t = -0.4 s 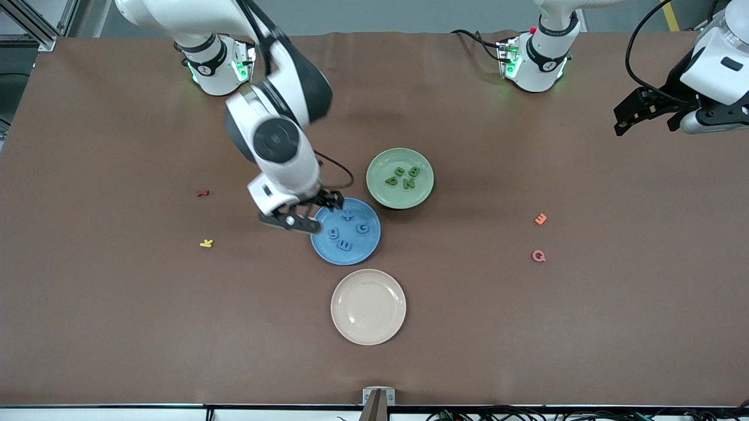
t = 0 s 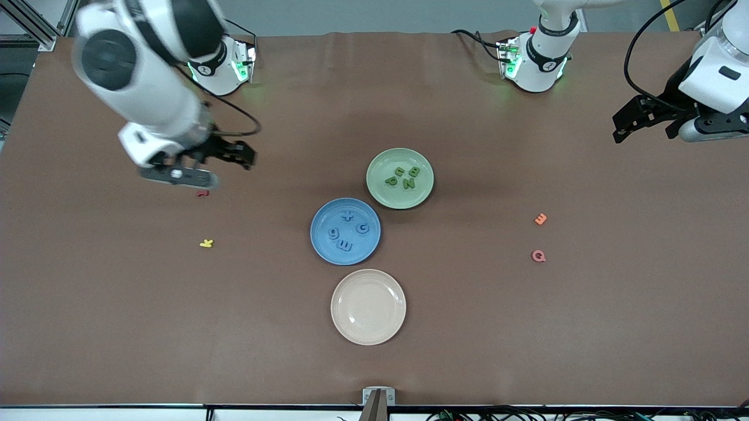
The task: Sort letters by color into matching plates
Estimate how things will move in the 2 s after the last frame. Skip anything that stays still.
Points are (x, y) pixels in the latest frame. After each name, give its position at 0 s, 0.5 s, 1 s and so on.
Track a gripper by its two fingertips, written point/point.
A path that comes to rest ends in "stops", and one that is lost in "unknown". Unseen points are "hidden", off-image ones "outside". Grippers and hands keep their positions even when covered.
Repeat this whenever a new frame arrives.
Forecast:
robot's right gripper: (209, 160)/(249, 166) (98, 155)/(140, 154) (41, 155)/(89, 152) (27, 157)/(77, 154) (19, 162)/(70, 160)

